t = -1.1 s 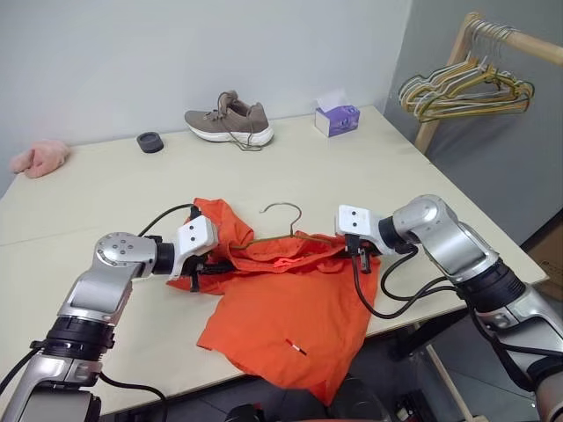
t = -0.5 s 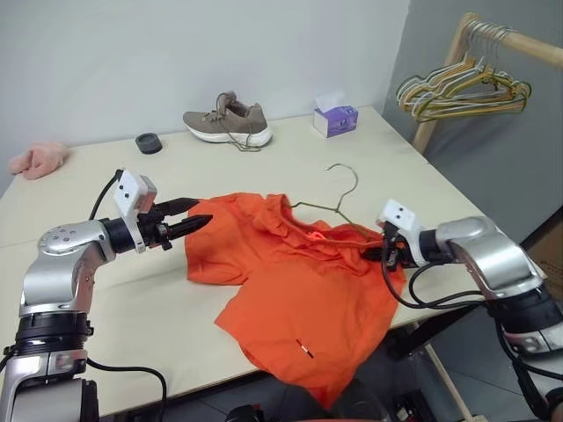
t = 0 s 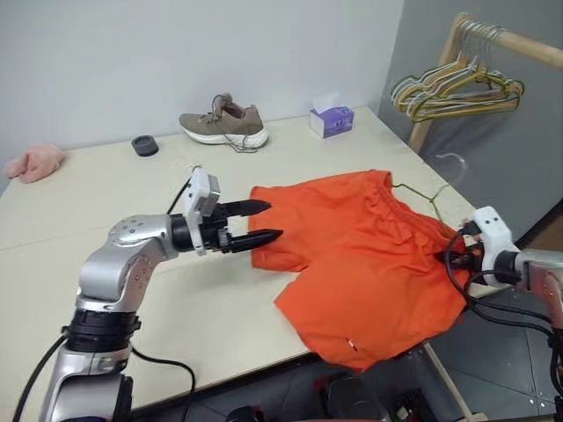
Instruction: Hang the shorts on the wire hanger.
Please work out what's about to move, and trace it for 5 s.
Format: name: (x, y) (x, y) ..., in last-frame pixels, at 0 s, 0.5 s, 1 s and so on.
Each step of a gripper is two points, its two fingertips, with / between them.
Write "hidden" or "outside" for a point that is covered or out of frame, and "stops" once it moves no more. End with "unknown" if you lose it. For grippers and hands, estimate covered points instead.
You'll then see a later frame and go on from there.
orange shorts: (365, 260) (457, 245) (511, 220) (533, 212) (538, 213) (540, 216) (538, 221) (538, 222) (536, 227) (549, 259) (556, 292)
green wire hanger: (426, 214) (529, 208) hidden hidden hidden hidden hidden hidden hidden hidden hidden
left gripper: (272, 205)/(283, 231) (328, 188)/(343, 230) (343, 193)/(358, 237) (361, 178)/(380, 227) (368, 174)/(387, 226) (369, 176)/(388, 227) (369, 176)/(388, 227) (369, 176)/(387, 227) (272, 167)/(304, 198) (110, 203)/(169, 206) (102, 207)/(165, 209)
right gripper: (434, 254)/(435, 258) (521, 253)/(522, 257) outside outside outside outside outside outside (485, 116)/(439, 133) (330, 174)/(306, 196) (311, 182)/(290, 205)

